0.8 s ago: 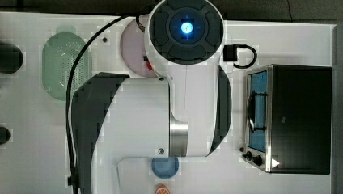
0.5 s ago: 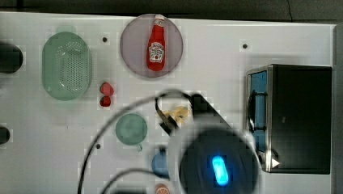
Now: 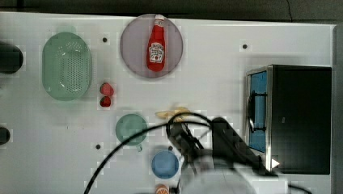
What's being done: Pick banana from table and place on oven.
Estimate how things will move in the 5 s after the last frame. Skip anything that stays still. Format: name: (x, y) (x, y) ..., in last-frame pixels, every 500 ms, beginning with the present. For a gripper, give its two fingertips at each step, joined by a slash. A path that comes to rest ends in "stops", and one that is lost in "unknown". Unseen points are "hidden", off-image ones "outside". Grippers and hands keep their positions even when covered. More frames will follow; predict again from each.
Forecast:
peeled yellow banana: (175, 115) (175, 115) (175, 115) (175, 115) (177, 115) (177, 113) (178, 111) (183, 109) (190, 106) (227, 109) (273, 113)
gripper: (212, 165)/(185, 132) (198, 134)/(178, 112) (189, 121)/(172, 102) (186, 127)/(170, 110) (189, 128)/(175, 112) (183, 117)/(176, 109) (182, 118)/(176, 112) (190, 112)/(183, 104) (200, 109)/(190, 97) (248, 109)/(240, 97) (296, 119)/(286, 109)

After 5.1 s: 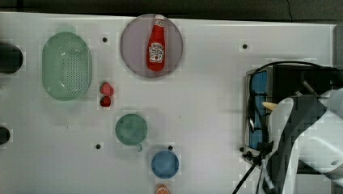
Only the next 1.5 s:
gripper: (304, 116)/(295, 107) (317, 125)/(306, 115) (321, 126)/(297, 106) (326, 124)/(298, 105)

